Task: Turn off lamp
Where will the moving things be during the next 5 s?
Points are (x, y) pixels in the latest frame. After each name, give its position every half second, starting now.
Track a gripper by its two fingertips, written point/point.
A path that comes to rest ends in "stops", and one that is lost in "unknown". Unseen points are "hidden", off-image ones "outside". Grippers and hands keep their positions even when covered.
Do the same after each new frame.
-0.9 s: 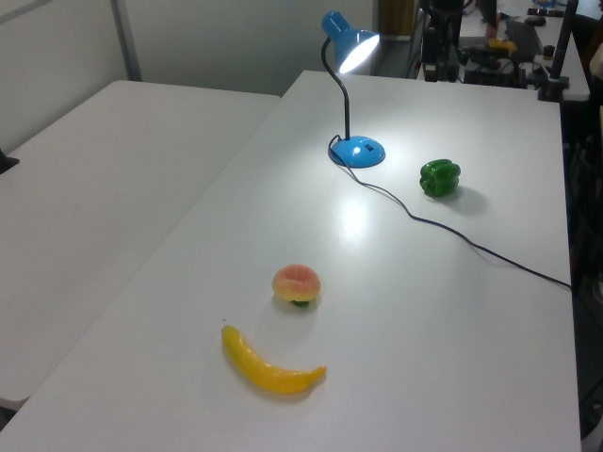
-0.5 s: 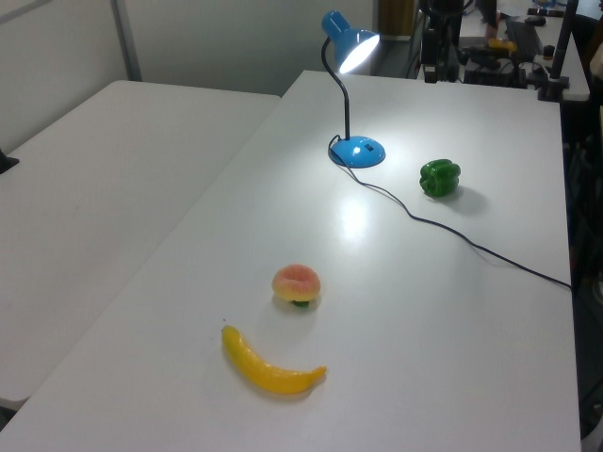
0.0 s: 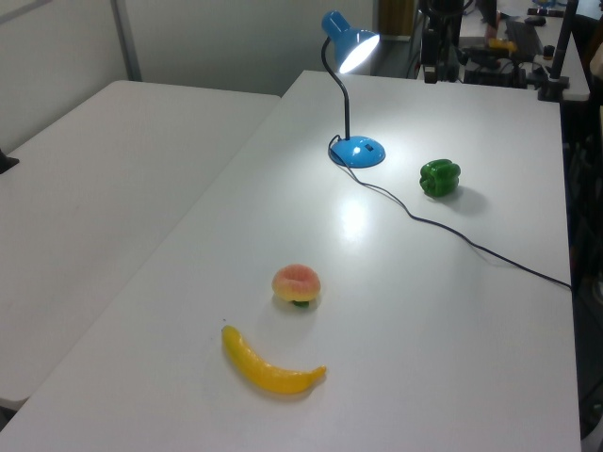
gripper: (442, 61)/(431, 82) (438, 73)/(433, 82) (436, 78)/(436, 78) (436, 83)/(436, 83) (421, 110)/(421, 110) (417, 136)/(417, 136) (404, 148)/(404, 148) (388, 147)/(388, 147) (376, 144)/(376, 144) stops

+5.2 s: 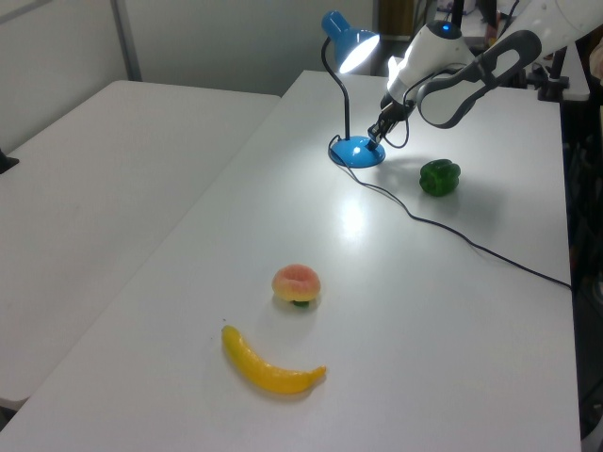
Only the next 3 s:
gripper: (372, 146)/(372, 146) (375, 150)/(375, 150) (386, 154)/(386, 154) (393, 144)/(393, 144) (404, 118)/(404, 119) (432, 89)/(432, 90) (437, 79)/(433, 93)

